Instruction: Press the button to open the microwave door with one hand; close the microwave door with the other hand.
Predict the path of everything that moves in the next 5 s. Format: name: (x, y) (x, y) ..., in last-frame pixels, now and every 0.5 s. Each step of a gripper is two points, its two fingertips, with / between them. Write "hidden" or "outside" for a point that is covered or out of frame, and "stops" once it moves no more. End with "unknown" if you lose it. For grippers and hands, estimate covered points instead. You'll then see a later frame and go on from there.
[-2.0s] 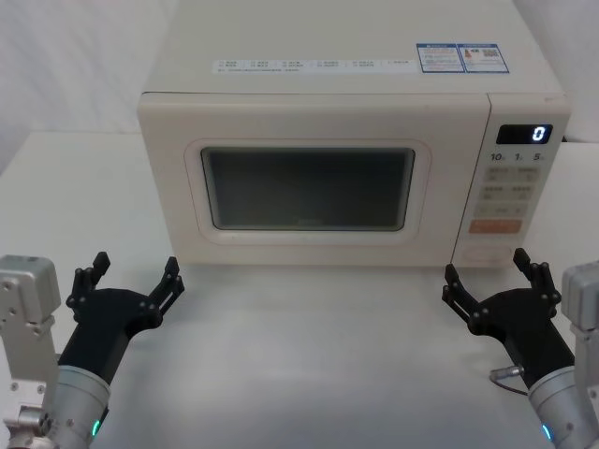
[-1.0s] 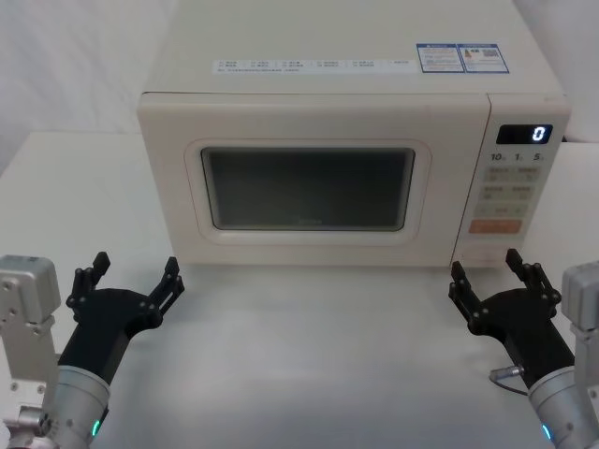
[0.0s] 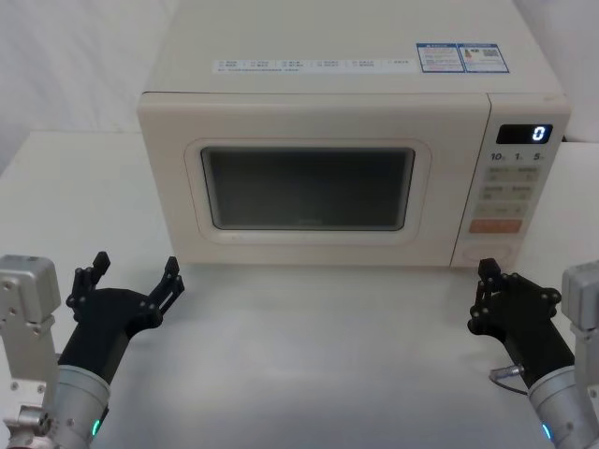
cream microwave door: (314, 179) (314, 179) (314, 179) (314, 179) (314, 179) (314, 179) (314, 179) (314, 179) (314, 179) (313, 178) (300, 201)
right gripper: (483, 262)/(490, 261) (483, 260)/(490, 259) (483, 259)/(490, 258) (482, 261)/(490, 260) (484, 259)/(491, 258) (484, 254)/(492, 253) (481, 255)/(489, 254) (481, 254)/(489, 253) (481, 251)/(488, 250) (478, 246)/(486, 245) (476, 244)/(484, 243)

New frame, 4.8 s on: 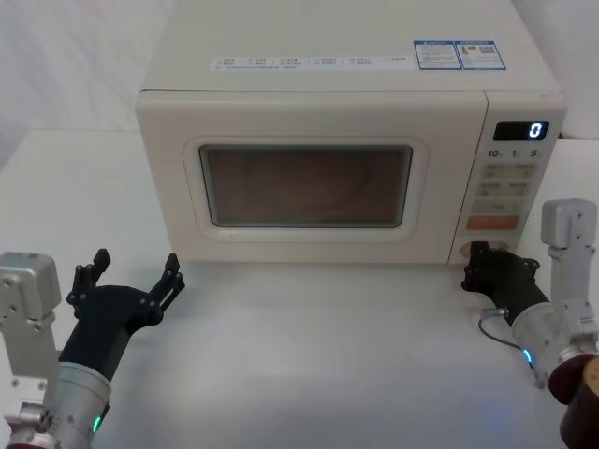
cream microwave door: (312, 177) (284, 238) (218, 272) (185, 278) stops
right gripper: (475, 244)/(484, 243) (477, 244)/(485, 243) (482, 247)/(490, 246) (480, 251)/(488, 250) (492, 253)/(499, 252) (534, 256)/(542, 255) (581, 247)/(585, 246) (597, 238)/(597, 237) (597, 234)/(597, 233) (587, 233)/(597, 229) (581, 235)/(597, 230)

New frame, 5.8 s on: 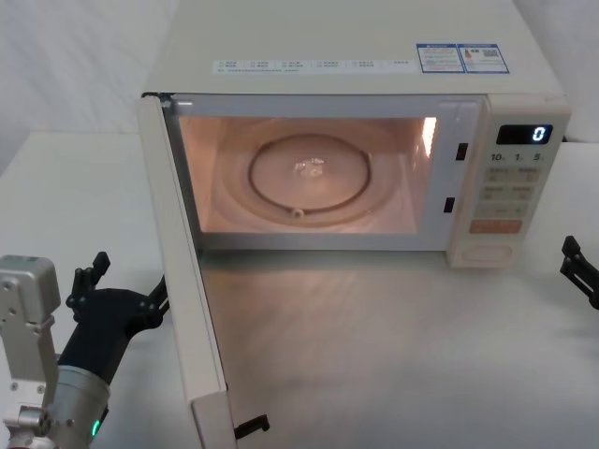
cream microwave door: (187, 277) (187, 277) (187, 277) (187, 277) (187, 277) (187, 277) (187, 277) (187, 277) (187, 277) (205, 269) (250, 248)
left gripper: (103, 255)/(173, 260) (105, 255)/(172, 259) (116, 255)/(160, 258) (128, 258)/(145, 259) (132, 258)/(139, 259) (132, 256)/(139, 257) (119, 262)/(126, 263) (75, 270)/(84, 271) (84, 255)/(92, 258) (146, 237)/(154, 242) (227, 240)/(234, 247)

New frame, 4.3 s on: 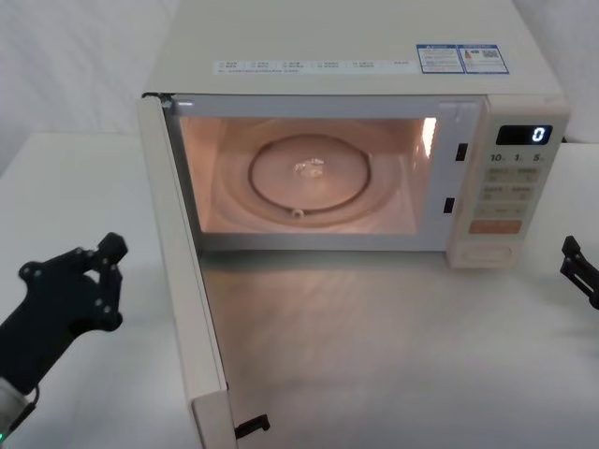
cream microwave door: (187, 277) (232, 257) (277, 236) (313, 219) (314, 214) (315, 209) (316, 201) (316, 193) (315, 187) (314, 181) (311, 178)
left gripper: (113, 236)/(122, 240) (194, 239)/(202, 245) (276, 242)/(282, 250) (345, 239)/(350, 248) (365, 210)/(371, 218) (384, 182)/(391, 188) (390, 166)/(396, 172) (392, 154)/(398, 159) (390, 144)/(396, 148) (387, 134)/(393, 138) (384, 128)/(390, 132)

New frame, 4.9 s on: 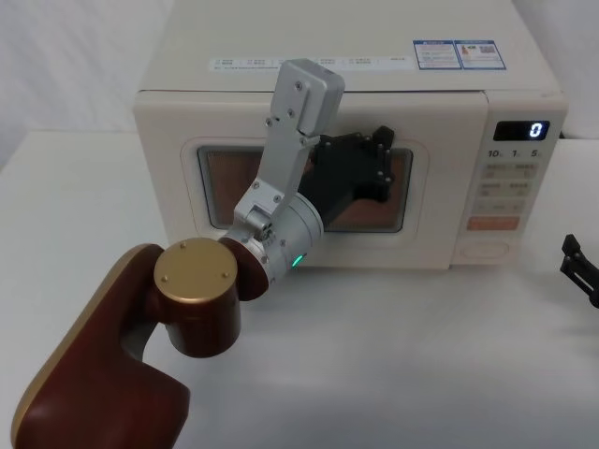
left gripper: (384, 128)/(390, 132) (383, 128)/(389, 132) (387, 128)/(393, 132) (382, 156)/(388, 160) (316, 190)/(323, 193) (226, 210)/(234, 213) (161, 230)/(169, 231) (124, 248)/(131, 249) (126, 248)/(133, 249) (127, 246)/(137, 247) (118, 245)/(147, 246)

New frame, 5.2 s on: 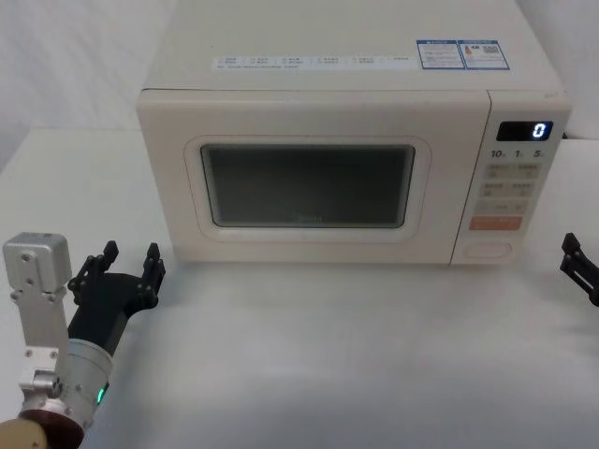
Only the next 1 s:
left gripper: (112, 244)/(153, 246) (101, 246)/(164, 250) (99, 247)/(166, 251)

